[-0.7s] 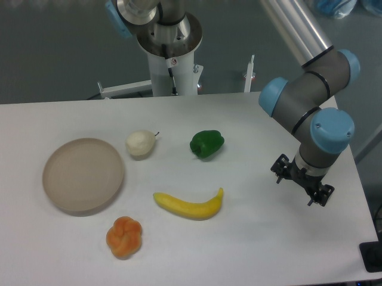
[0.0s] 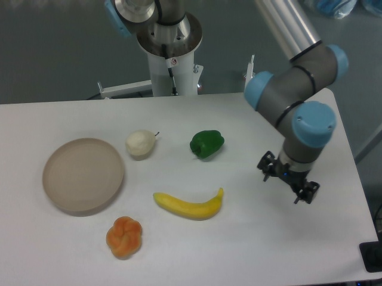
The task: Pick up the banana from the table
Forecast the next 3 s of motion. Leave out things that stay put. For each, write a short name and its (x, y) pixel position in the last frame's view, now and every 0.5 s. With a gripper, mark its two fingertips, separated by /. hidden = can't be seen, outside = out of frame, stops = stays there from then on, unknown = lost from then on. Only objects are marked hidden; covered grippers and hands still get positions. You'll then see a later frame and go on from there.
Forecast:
yellow banana: (190, 206) (190, 206) (190, 206) (190, 206) (184, 210) (211, 198) (249, 205)
gripper: (298, 198)/(270, 178) (236, 215)/(212, 191) (209, 215)/(192, 190) (199, 214)/(193, 206) (201, 213)/(199, 210) (229, 194)/(227, 191) (265, 202)/(264, 201)

